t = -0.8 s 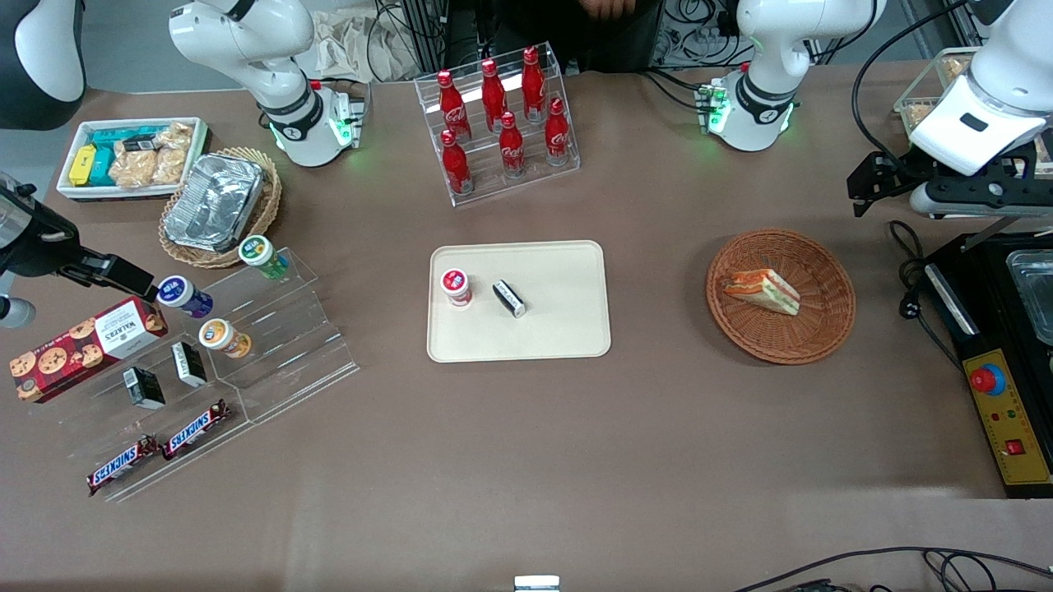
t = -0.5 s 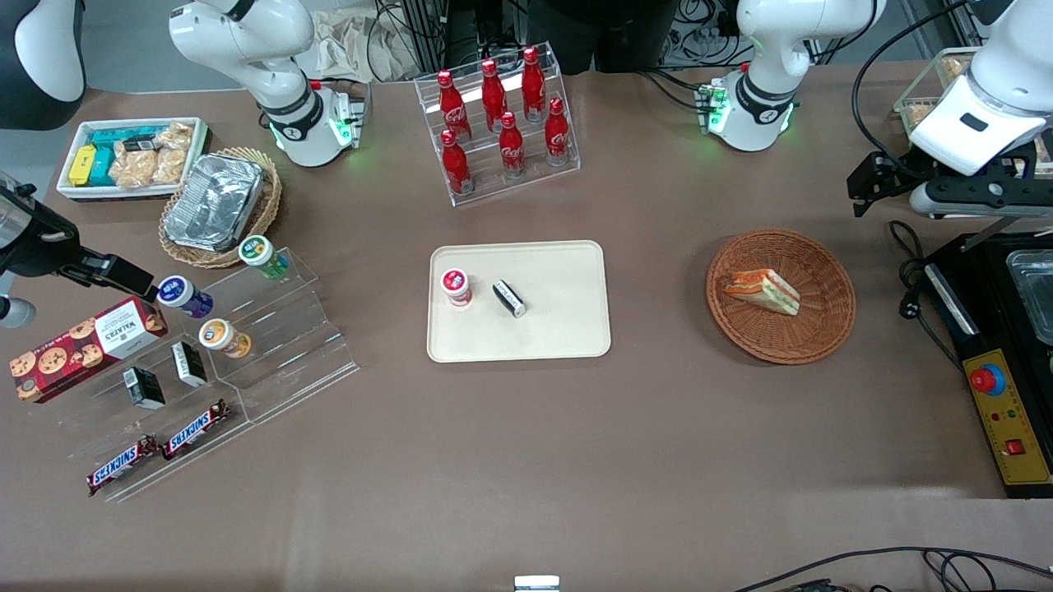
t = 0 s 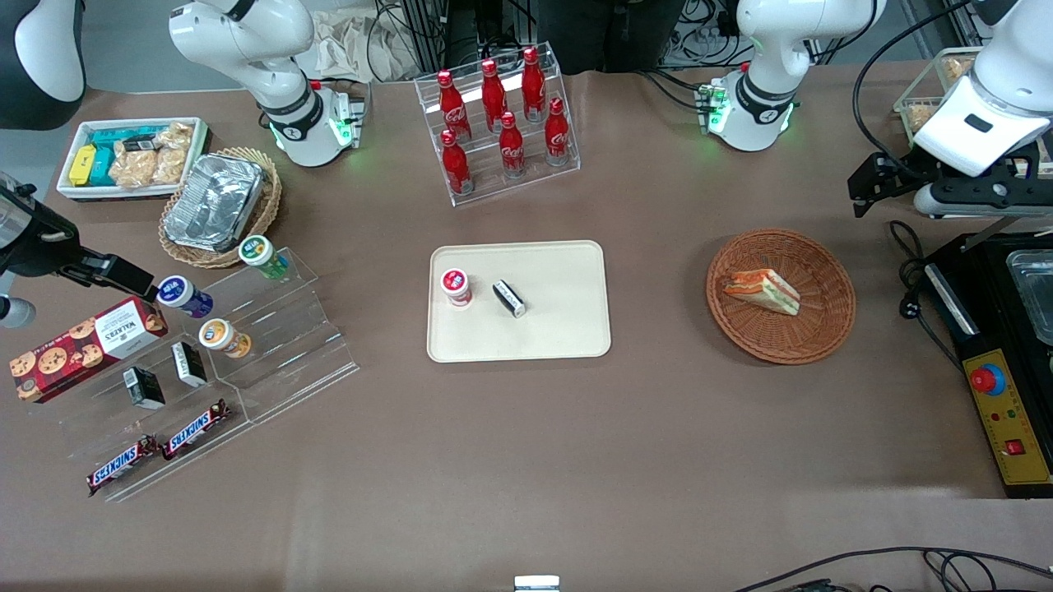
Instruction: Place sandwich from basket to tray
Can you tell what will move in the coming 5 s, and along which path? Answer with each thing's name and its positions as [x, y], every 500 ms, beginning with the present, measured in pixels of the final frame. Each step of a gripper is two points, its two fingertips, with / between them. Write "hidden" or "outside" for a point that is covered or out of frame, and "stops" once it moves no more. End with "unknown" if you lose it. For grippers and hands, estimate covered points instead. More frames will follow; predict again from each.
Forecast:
gripper: [857, 212]/[928, 213] [849, 226]/[906, 204] [824, 246]/[868, 214] [792, 263]/[821, 229] [774, 276]/[796, 242] [766, 293]/[784, 258] [761, 301]/[776, 265] [756, 308]/[769, 272] [753, 313]/[765, 277] [758, 310]/[766, 285] [763, 306]/[767, 293]

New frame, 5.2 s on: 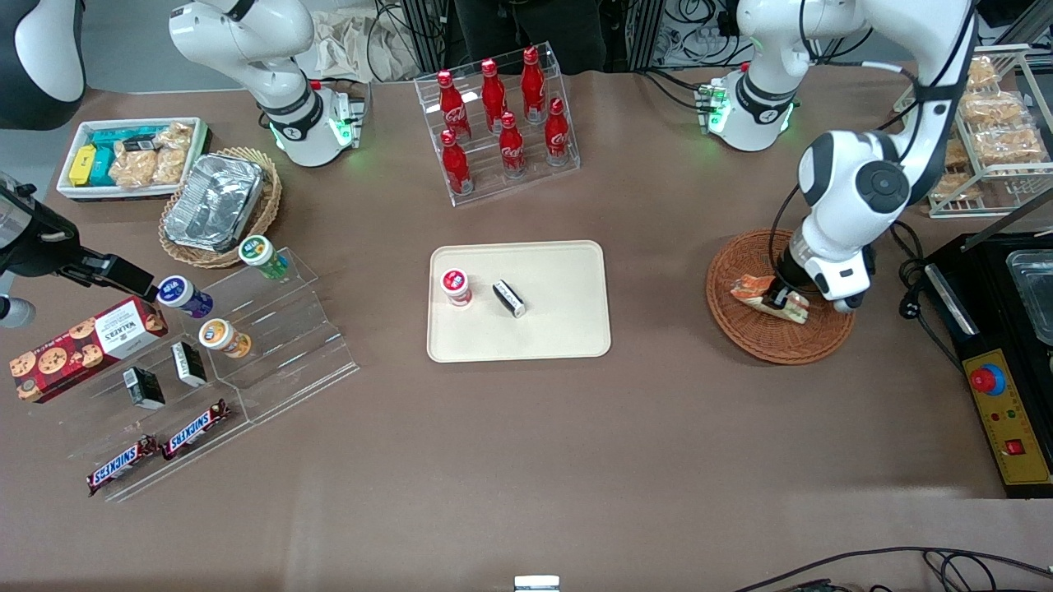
triangular sandwich: [770, 298] [801, 270] [743, 274] [685, 278] [627, 283] [600, 293] [583, 299] stops
gripper: [768, 300]/[771, 292] [792, 267]/[799, 260] [793, 244]/[804, 238] [694, 222]/[706, 219] [611, 255]/[622, 255] [581, 271]/[591, 272] [569, 282]/[578, 284] [564, 284]/[586, 287] [583, 286]/[631, 286] [672, 281]/[726, 273] [751, 260]/[810, 252]

